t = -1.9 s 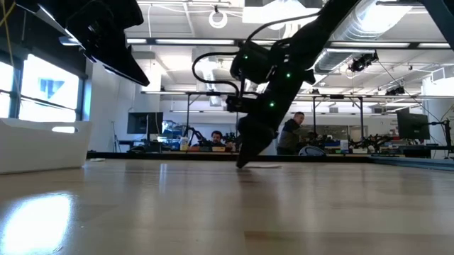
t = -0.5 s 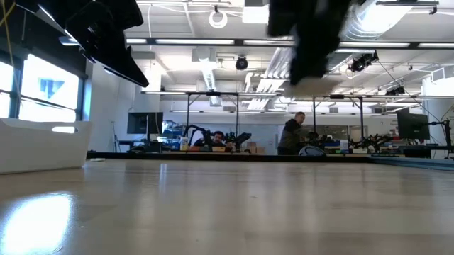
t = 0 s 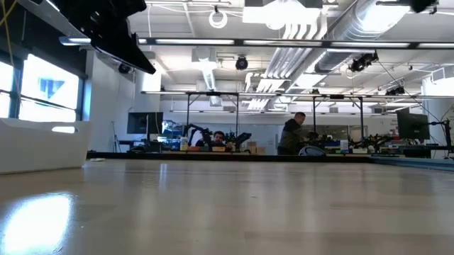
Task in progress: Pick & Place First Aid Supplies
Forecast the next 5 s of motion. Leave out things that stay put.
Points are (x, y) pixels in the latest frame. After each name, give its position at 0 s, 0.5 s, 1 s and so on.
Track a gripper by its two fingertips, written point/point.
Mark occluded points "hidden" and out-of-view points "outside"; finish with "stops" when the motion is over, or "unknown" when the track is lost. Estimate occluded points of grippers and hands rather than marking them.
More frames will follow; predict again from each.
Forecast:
robot's left gripper: (155, 72)/(152, 69) (163, 56)/(160, 54) (162, 56)/(160, 54) (162, 56)/(160, 54) (159, 61)/(157, 58) (144, 77)/(147, 75) (110, 94)/(118, 95) (100, 120)/(112, 122) (92, 136)/(105, 138) (94, 149)/(107, 152) (97, 153)/(110, 155)
robot's right gripper: outside outside outside outside outside (411, 24)/(408, 37) (369, 35)/(366, 44) (343, 29)/(341, 39) stops

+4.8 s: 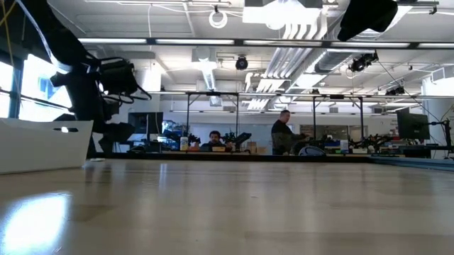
white bandage packet: (97, 159) (97, 159) (97, 159) (97, 159) (100, 159) (99, 160) (99, 160) (99, 160) (100, 159) (113, 154) (139, 150)
robot's left gripper: (96, 151)/(110, 154) (99, 157)/(109, 159) (95, 158)/(104, 161) (95, 161)/(99, 162) (95, 160)/(95, 160) (113, 153)/(113, 153) (109, 150)/(114, 151) (96, 158)/(102, 160) (99, 159)/(100, 159) (122, 143)/(122, 143) (145, 131)/(145, 131)
robot's right gripper: (343, 30)/(341, 40) (342, 30)/(340, 40) (342, 30)/(340, 40) (342, 30)/(340, 40) (342, 30)/(340, 40) (340, 30)/(338, 40) (339, 30)/(338, 40) (337, 31)/(336, 40) (337, 30)/(335, 39) (336, 30)/(335, 39) (301, 26)/(299, 33)

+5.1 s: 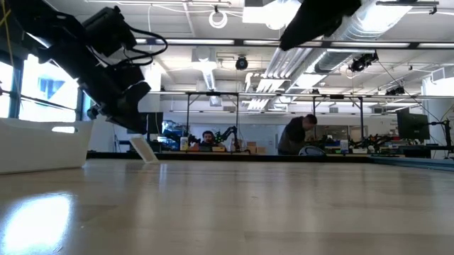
white bandage packet: (144, 149) (143, 164) (143, 164) (143, 163) (144, 161) (153, 150) (161, 139) (177, 120) (190, 103) (196, 97) (201, 101)
robot's left gripper: (145, 131)/(145, 131) (149, 133)/(149, 133) (142, 147)/(147, 147) (142, 155)/(147, 156) (134, 162)/(139, 164) (136, 165)/(139, 166) (155, 152)/(155, 152) (179, 109)/(179, 109) (182, 90)/(182, 90) (188, 76)/(188, 76) (193, 82)/(192, 78)
robot's right gripper: (286, 39)/(285, 45) (232, 102)/(235, 102) (227, 101)/(230, 102) (225, 99)/(228, 101) (225, 99)/(228, 101) (225, 99)/(228, 101) (225, 99)/(228, 101) (205, 81)/(206, 80) (194, 99)/(195, 93) (192, 99)/(193, 97) (194, 102)/(194, 101)

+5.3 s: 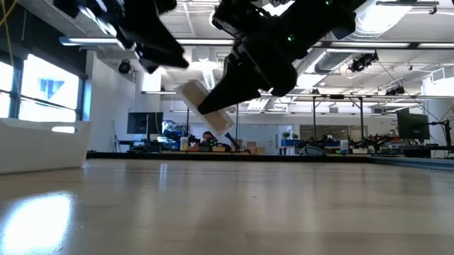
white bandage packet: (204, 108) (319, 87) hidden hidden hidden hidden hidden hidden hidden hidden hidden
robot's left gripper: (187, 68)/(183, 57) (156, 61)/(155, 53) (155, 66)/(154, 60) (154, 67)/(153, 61) (156, 66)/(154, 61) (156, 66)/(154, 60) (158, 64)/(157, 58) (157, 64)/(156, 58) (159, 62)/(158, 55) (157, 51)/(155, 42) (165, 61)/(166, 53)
robot's right gripper: (198, 109)/(198, 109) (298, 94)/(298, 94) outside outside outside outside outside (334, 113)/(334, 114) (276, 98)/(276, 98) (292, 77)/(292, 77) (336, 61)/(336, 61)

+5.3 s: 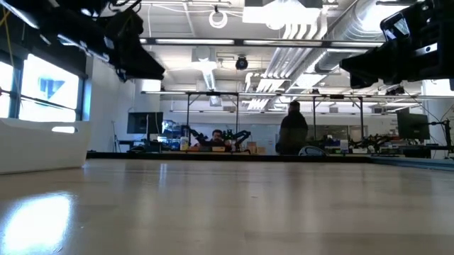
robot's left gripper: (164, 75)/(165, 69) (147, 78)/(146, 71) (128, 45)/(123, 36) (122, 36)/(117, 26) (120, 45)/(112, 35) (114, 66)/(103, 58) stops
robot's right gripper: (340, 62)/(339, 62) (337, 69)/(337, 69) (342, 71)/(342, 71) (343, 76)/(343, 76) (343, 78)/(343, 78) stops

